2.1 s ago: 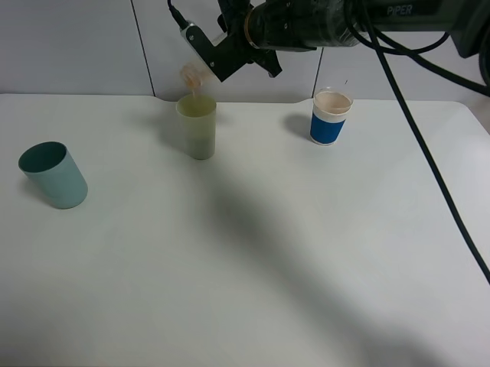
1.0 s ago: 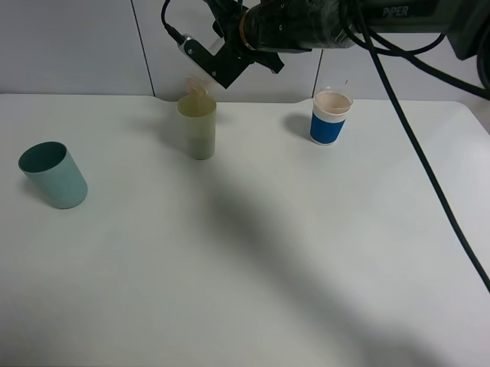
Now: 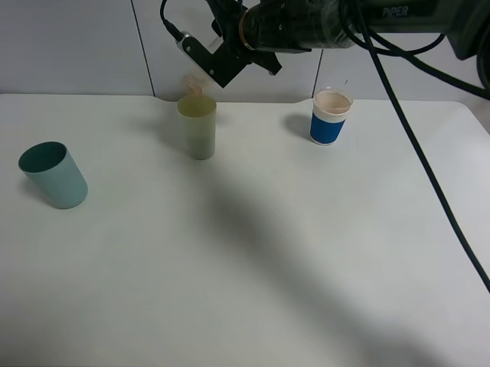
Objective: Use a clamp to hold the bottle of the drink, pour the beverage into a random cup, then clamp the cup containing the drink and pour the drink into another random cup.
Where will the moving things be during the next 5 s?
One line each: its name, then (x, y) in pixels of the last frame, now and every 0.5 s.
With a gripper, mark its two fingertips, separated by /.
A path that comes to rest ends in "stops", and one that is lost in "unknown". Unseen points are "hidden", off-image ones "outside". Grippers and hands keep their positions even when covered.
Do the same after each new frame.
clear bottle with pink label: (228, 50) (227, 47) (226, 33) (226, 26) (231, 18) (243, 7) (248, 29) (268, 58) (294, 98) (320, 124) (336, 145)
right gripper: (254, 51)/(235, 28) (247, 61)/(241, 33) (232, 59)/(242, 37) (224, 55)/(244, 36) (222, 48)/(249, 33) (230, 30)/(262, 18) (238, 58)/(272, 45) (256, 97)/(294, 82) (279, 138)/(319, 123) (300, 159)/(342, 146) (314, 174)/(356, 162)

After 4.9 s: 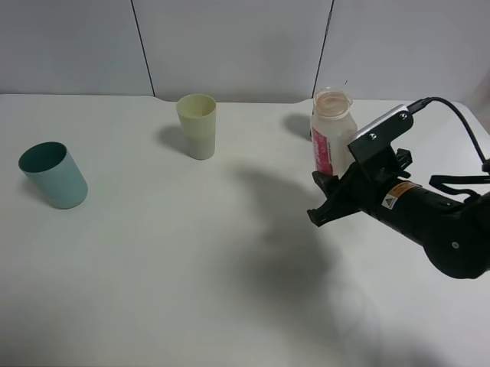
clear bottle with pink label: (335, 143) (342, 152) (344, 144) (340, 141) (327, 145) (317, 148) (318, 148) stops
right gripper: (314, 174)/(355, 161) (316, 176)/(357, 165) (319, 168)/(359, 157) (316, 164)/(355, 153) (305, 166)/(343, 154) (297, 167)/(333, 155) (297, 167)/(334, 155) (297, 167)/(334, 155) (292, 169)/(339, 154) (288, 162)/(341, 147) (295, 150)/(347, 135)

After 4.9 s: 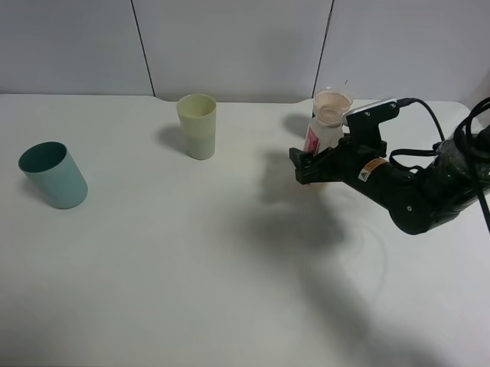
right gripper: (290, 149)/(342, 135) (319, 157)/(370, 140) (352, 146)/(411, 129) (365, 147)/(425, 139) (365, 144)/(425, 145) (367, 109)/(427, 111) (361, 80)/(430, 67) (393, 98)/(461, 84) (423, 119)/(488, 107) outside outside

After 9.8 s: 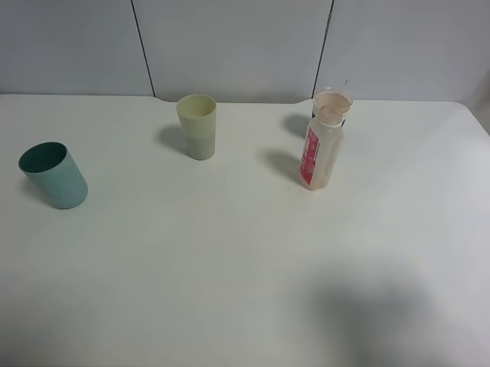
left gripper: outside (70, 84)/(4, 64) (90, 90)/(26, 70) (127, 99)/(66, 80) (164, 109)/(106, 91) (189, 120)/(135, 102) (199, 137)/(149, 119) (203, 158)/(157, 137) (211, 152)/(166, 132) (217, 146)/(173, 126) (222, 142)/(179, 123)

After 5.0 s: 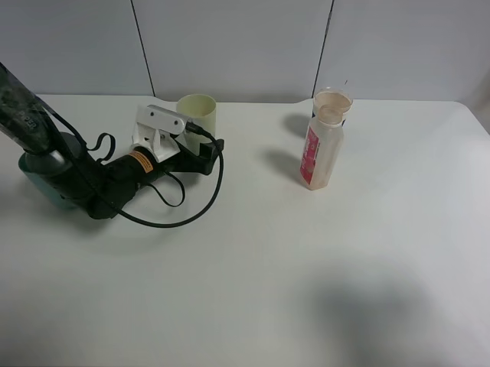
pale yellow-green cup: (198, 126) (198, 126) (198, 126) (198, 126) (198, 126) (198, 126) (198, 124) (199, 123) (204, 115) (208, 92) (203, 72)
left gripper: (223, 142)/(179, 123) (229, 139)/(185, 121) (227, 138)/(185, 119) (225, 131)/(183, 114) (228, 130)/(185, 113) (229, 132)/(186, 115) (230, 127)/(189, 112) (227, 126)/(191, 113) (232, 120)/(197, 108) (235, 99)/(199, 88) (228, 81)/(191, 71)

